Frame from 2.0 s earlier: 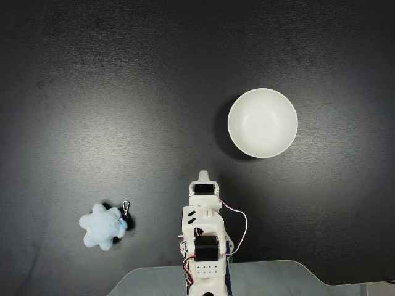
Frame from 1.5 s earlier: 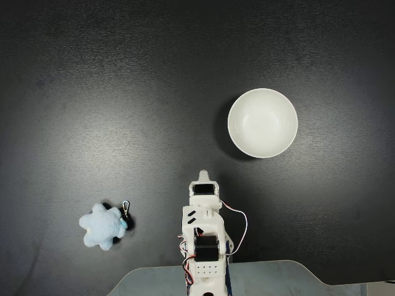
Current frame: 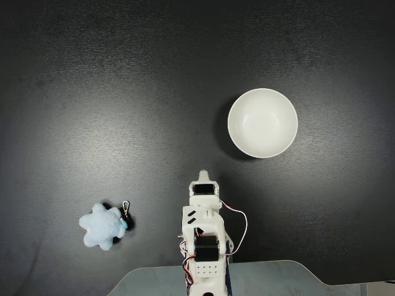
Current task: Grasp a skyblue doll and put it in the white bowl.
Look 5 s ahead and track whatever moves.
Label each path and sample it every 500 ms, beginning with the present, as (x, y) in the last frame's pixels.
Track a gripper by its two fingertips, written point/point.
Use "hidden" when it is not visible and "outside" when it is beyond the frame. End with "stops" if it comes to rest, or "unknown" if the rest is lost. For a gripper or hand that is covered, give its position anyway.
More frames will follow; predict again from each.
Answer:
white robot gripper: (204, 171)/(204, 175) (204, 171)/(204, 175) (203, 163)/(203, 167) (202, 151)/(202, 155) (117, 200)/(120, 203) (92, 233)/(97, 236) (106, 241)/(112, 242) (103, 237)/(110, 238) (86, 234)/(97, 235) (78, 229)/(94, 231) (84, 227)/(107, 230)

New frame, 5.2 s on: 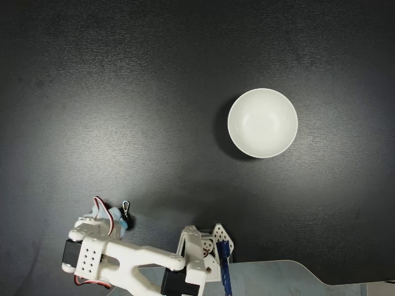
sky-blue plush doll: (103, 226) (102, 228) (103, 228) (104, 228) (105, 229) hidden hidden (121, 240) (123, 214) (131, 172) hidden
white robot gripper: (88, 226)/(115, 231) (80, 227)/(125, 231) (76, 226)/(123, 230) (86, 223)/(127, 226) (94, 222)/(131, 221) (95, 223)/(124, 223) (104, 225)/(124, 225) (116, 223)/(128, 222) (120, 197)/(130, 200) (142, 148)/(149, 155) (202, 108)/(204, 118)

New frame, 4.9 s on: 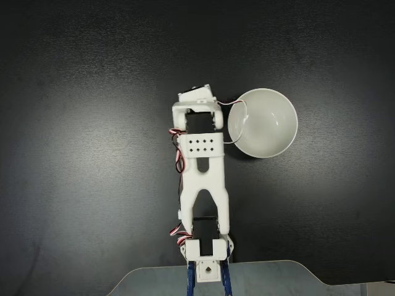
sky-blue plush doll: hidden (209, 103) (239, 110) (251, 114) (259, 125) stops
white robot gripper: (199, 112)/(202, 121) (210, 94)/(213, 104) (249, 103)/(249, 113) (261, 110)/(260, 121) (270, 99)/(261, 123) (244, 97)/(237, 130) (200, 117)/(200, 142) (198, 131)/(198, 149) (196, 146)/(197, 156) (196, 158)/(197, 164) (200, 169)/(200, 173)

